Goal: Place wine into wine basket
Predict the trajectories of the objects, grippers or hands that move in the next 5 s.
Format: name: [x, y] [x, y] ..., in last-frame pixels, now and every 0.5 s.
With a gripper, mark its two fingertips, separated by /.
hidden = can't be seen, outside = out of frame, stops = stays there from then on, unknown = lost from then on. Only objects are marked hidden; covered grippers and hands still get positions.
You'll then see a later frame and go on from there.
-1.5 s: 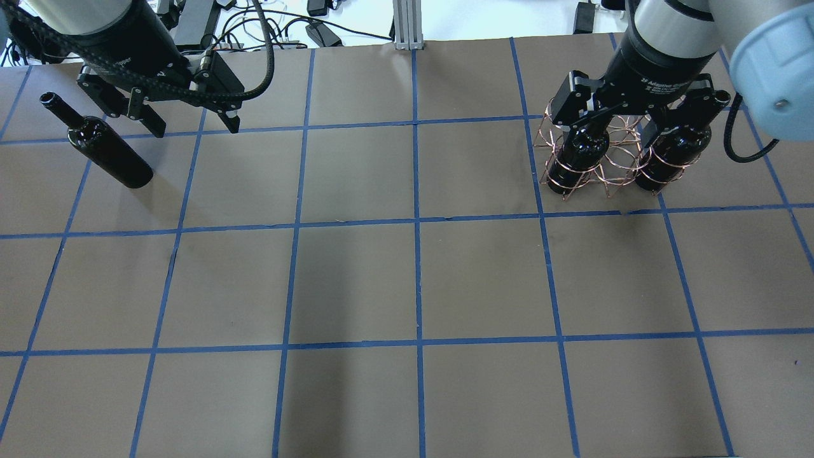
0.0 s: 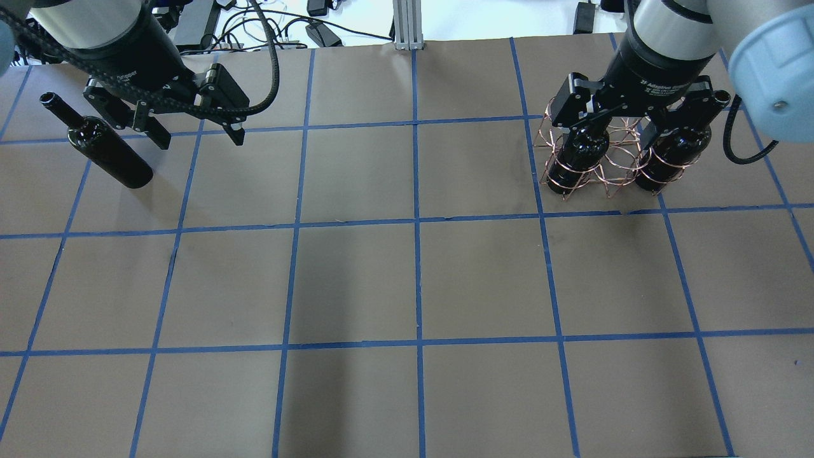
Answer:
robot's left gripper: [171, 144]/[239, 139] [175, 147]/[242, 143] [135, 138]/[202, 137] [31, 124]/[98, 120] outside/[49, 119] outside/[53, 107] [23, 104]/[73, 103] [39, 109]/[84, 105] [46, 110]/[83, 107] [48, 111]/[83, 109] [53, 117]/[81, 115]

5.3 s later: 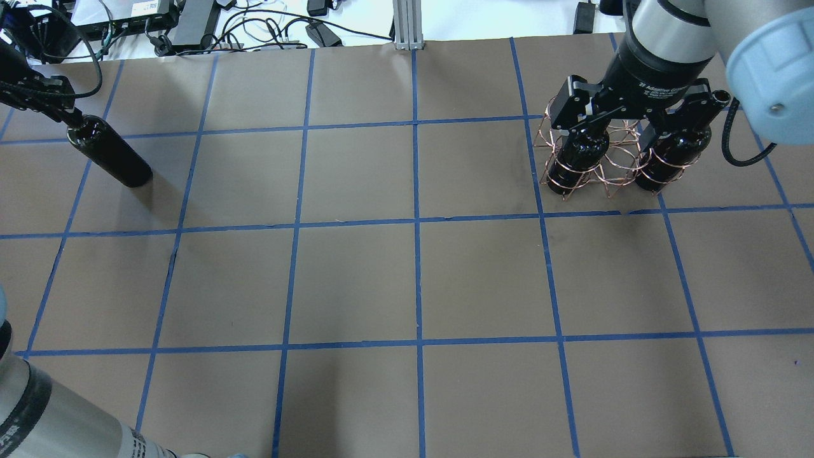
dark wine bottle: [106, 145] [130, 137] [186, 131] [240, 138] [290, 178] [330, 227] [333, 242] stops
robot's left gripper: [59, 116]/[75, 116] [68, 104]/[85, 104] [147, 100]/[165, 97] [232, 117]/[250, 112] [298, 171]/[317, 165] [306, 201]/[325, 196] [311, 215]/[331, 211] [304, 219]/[339, 212] [253, 166]/[316, 151] [165, 120]/[230, 107] [124, 123]/[191, 116]

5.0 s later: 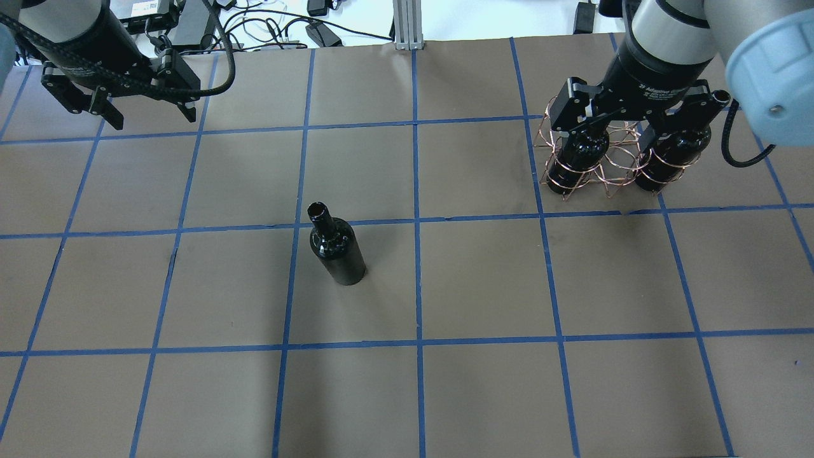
robot's left gripper: [124, 124]/[190, 117] [123, 132]/[191, 126] [125, 141]/[192, 135] [125, 149]/[192, 143] [125, 151]/[193, 146] [124, 152]/[192, 146] [122, 152]/[190, 146] [119, 157]/[187, 151] [114, 161]/[183, 156] stops
robot's right gripper: [567, 144]/[638, 146] [567, 144]/[638, 147] [567, 145]/[638, 147] [554, 147]/[626, 147] [520, 150]/[592, 150] [478, 151]/[548, 155] [378, 169]/[445, 182] [307, 207]/[371, 222] [301, 206]/[364, 222] [286, 187]/[346, 203] [298, 209]/[356, 215]

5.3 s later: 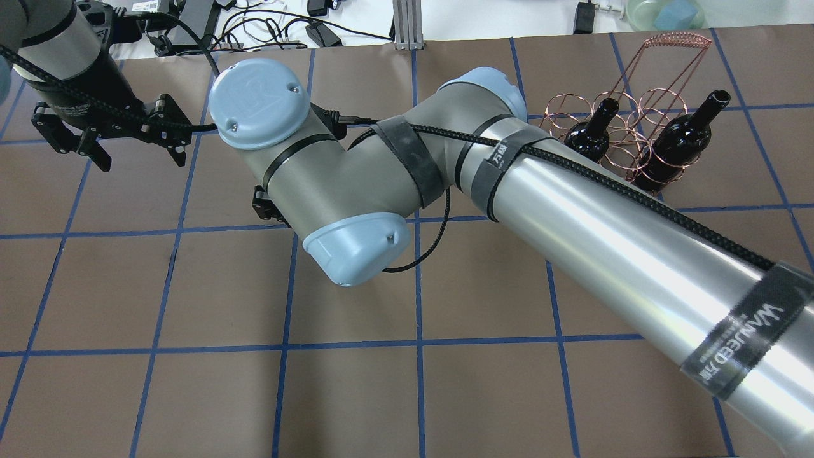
dark wine bottle: hidden [336, 247] [336, 247] [336, 247] [336, 247] [336, 247] [336, 247] [336, 247] [335, 242] [352, 230] [444, 217]
robot's right gripper: [295, 220]/[353, 223] [301, 229]/[333, 231] [314, 229]/[314, 229] [309, 231]/[322, 232] [293, 232]/[347, 234] [303, 230]/[346, 232] [318, 230]/[339, 231] [313, 228]/[343, 229] [318, 229]/[338, 229] [331, 213]/[352, 214] [431, 193]/[453, 190]

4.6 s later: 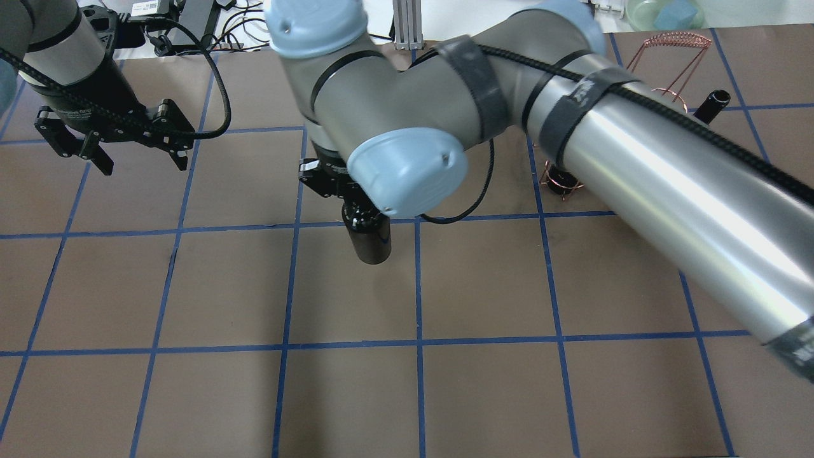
dark wine bottle: [365, 224] [469, 214] [566, 196] [614, 152] [645, 119] [645, 108] [646, 110] [646, 116] [640, 128] [634, 140] [630, 149]
robot's left gripper: [113, 170]/[182, 165] [124, 166]/[192, 161] [159, 159]/[227, 154] [189, 158]/[256, 152] [192, 163]/[259, 157] stops
robot's right gripper: [348, 205]/[369, 204] [467, 190]/[489, 186] [611, 159]/[632, 153] [665, 119]/[686, 112] [666, 83]/[686, 76] [665, 73]/[685, 65] [673, 74]/[692, 67] [667, 81]/[685, 74] [650, 98]/[667, 92] [645, 104]/[663, 97] [642, 96]/[687, 79]

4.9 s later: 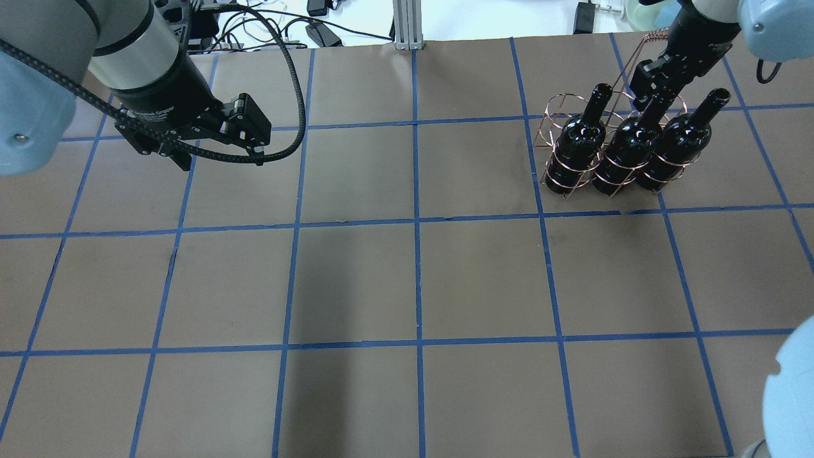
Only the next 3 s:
robot's right gripper: [640, 100]/[680, 85] [665, 100]/[728, 82] [664, 135]/[739, 120] [607, 119]/[683, 107] [589, 96]/[662, 83] [593, 111]/[663, 101] [573, 115]/[640, 108]

